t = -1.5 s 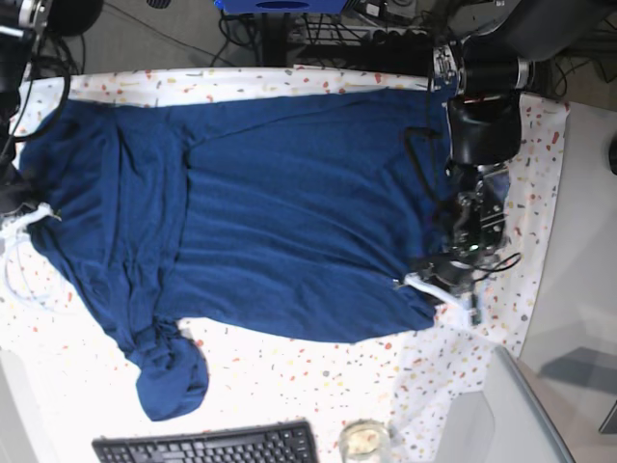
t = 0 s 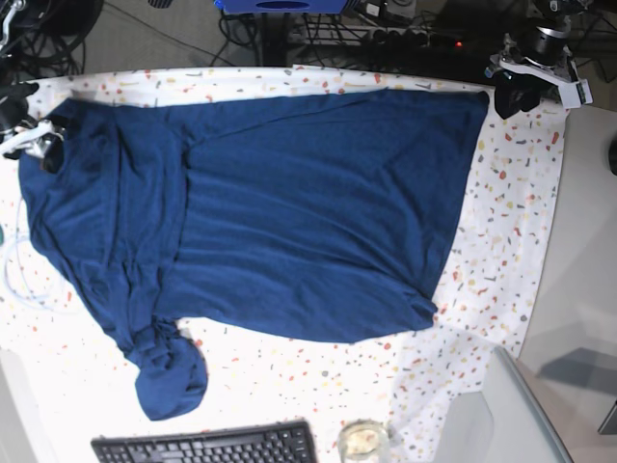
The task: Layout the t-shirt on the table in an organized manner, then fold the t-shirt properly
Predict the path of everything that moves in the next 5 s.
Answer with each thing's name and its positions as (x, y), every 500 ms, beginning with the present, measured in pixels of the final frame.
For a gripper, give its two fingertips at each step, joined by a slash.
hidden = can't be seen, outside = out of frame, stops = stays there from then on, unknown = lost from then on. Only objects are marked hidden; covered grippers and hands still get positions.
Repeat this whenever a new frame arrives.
robot's left gripper: (529, 107)/(511, 114) (493, 107)/(473, 116) (470, 112)/(469, 112) (489, 117)/(488, 118) (508, 125)/(507, 125) (503, 117)/(501, 118) (503, 118)/(501, 118) (504, 113)/(502, 113) (485, 110)/(484, 110) stops
robot's right gripper: (48, 174)/(16, 160) (52, 165)/(20, 151) (38, 164)/(13, 145) (53, 148)/(36, 136) (34, 139)/(34, 139) (69, 141)/(42, 129) (65, 119)/(64, 118) (46, 126)/(45, 126) (52, 119)/(48, 117) (70, 138)/(40, 128) (63, 124)/(63, 124)

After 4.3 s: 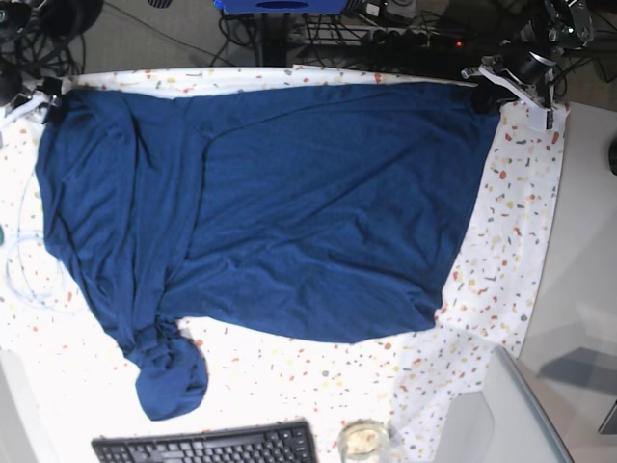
blue t-shirt: (253, 210) (253, 210) (252, 210) (250, 207) (249, 206) (247, 212) (246, 220) (245, 228) (243, 234) stops
robot's left gripper: (486, 110)/(485, 110) (487, 111)/(485, 111) (489, 103)/(487, 103) (499, 107)/(497, 106) (497, 109)/(496, 109) (496, 139)/(494, 139) (494, 162)/(492, 162) (492, 176)/(491, 176) (494, 193)/(493, 193) (492, 197)/(491, 198) (472, 206)/(470, 207)
robot's right gripper: (59, 125)/(30, 113) (77, 130)/(47, 120) (52, 110)/(52, 110) (40, 100)/(39, 100) (35, 114)/(35, 114) (42, 134)/(42, 133) (44, 170)/(44, 170) (45, 187)/(44, 187) (42, 200)/(41, 200) (43, 225)/(43, 225) (48, 210)/(48, 209)

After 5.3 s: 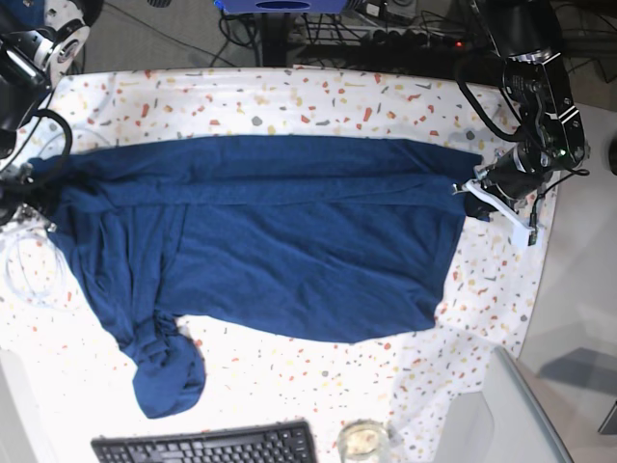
robot's left gripper: (475, 212)/(474, 212) (540, 215)/(507, 230) (509, 134)/(479, 147) (495, 150)/(468, 164) (506, 143)/(486, 151) (487, 195)/(487, 195) (460, 219)/(459, 219) (503, 172)/(503, 172) (490, 150)/(489, 150) (490, 151)/(467, 168) (482, 158)/(477, 162)
robot's right gripper: (50, 212)/(43, 205) (31, 236)/(3, 215) (60, 199)/(27, 184) (61, 192)/(28, 178) (102, 190)/(65, 187) (99, 187)/(62, 184) (99, 181)/(63, 178) (99, 182)/(62, 179) (99, 181)/(63, 178) (108, 170)/(73, 167) (68, 171)/(36, 162)

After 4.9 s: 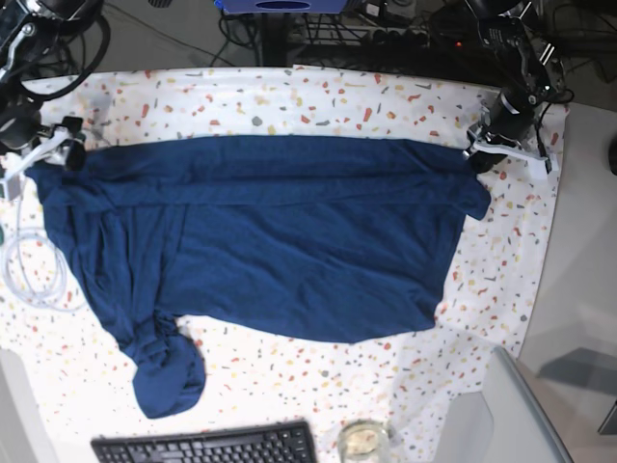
blue t-shirt: (242, 238) (242, 238) (242, 238) (242, 238) (242, 238) (242, 237) (244, 231) (246, 224) (249, 206) (250, 187) (250, 184)
robot's left gripper: (485, 158)/(477, 164) (476, 160)/(475, 160) (477, 159)/(476, 160) (477, 159)/(477, 160) (478, 159)/(477, 160) (478, 159)/(477, 160) (483, 158)/(482, 158) (507, 186)/(507, 187) (510, 135)/(509, 135) (511, 119)/(510, 119) (508, 117)/(507, 117)
robot's right gripper: (75, 171)/(42, 163) (61, 163)/(31, 149) (63, 167)/(41, 147) (70, 176)/(48, 157) (78, 179)/(55, 161) (71, 183)/(51, 162) (65, 167)/(64, 166) (42, 185)/(41, 184) (47, 133)/(46, 132) (49, 117)/(48, 116) (44, 127)/(28, 113)

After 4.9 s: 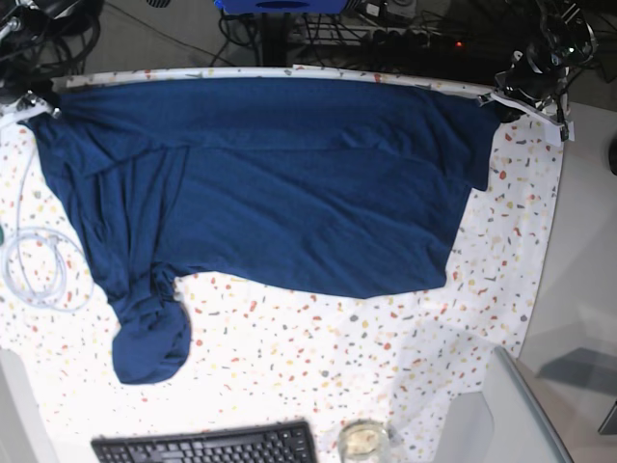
robot's left gripper: (508, 117)/(507, 117) (546, 101)/(526, 115) (524, 175)/(523, 175) (426, 233)/(426, 233) (453, 220)/(453, 220) (463, 242)/(463, 242) (536, 175)/(536, 175) (573, 136)/(573, 136) (580, 132)/(580, 132) (581, 133)/(581, 133) (601, 125)/(601, 125)
robot's right gripper: (46, 116)/(41, 112) (42, 139)/(18, 119) (43, 230)/(14, 216) (79, 252)/(78, 252) (69, 234)/(69, 234) (102, 290)/(72, 283) (138, 284)/(106, 280) (120, 278)/(119, 278) (148, 239)/(148, 239) (226, 160)/(213, 164) (165, 241)/(126, 237)

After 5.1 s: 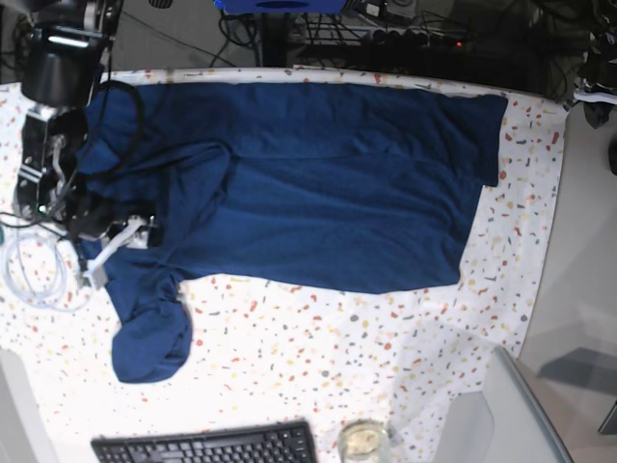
robot's left gripper: (601, 121)/(601, 121) (596, 113)/(596, 113) (600, 113)/(600, 113) (604, 111)/(604, 111) (610, 100)/(610, 100) (608, 103)/(608, 103) (518, 142)/(518, 142) (511, 165)/(511, 165) (552, 142)/(552, 142) (553, 143)/(553, 143) (556, 150)/(556, 150)
robot's right gripper: (156, 244)/(118, 239) (146, 232)/(137, 231) (152, 230)/(151, 230) (333, 212)/(332, 213) (403, 167)/(402, 168) (394, 168)/(360, 199) (110, 166)/(105, 165) (56, 233)/(50, 232) (84, 283)/(55, 276) (84, 263)/(71, 259) (75, 269)/(75, 268)

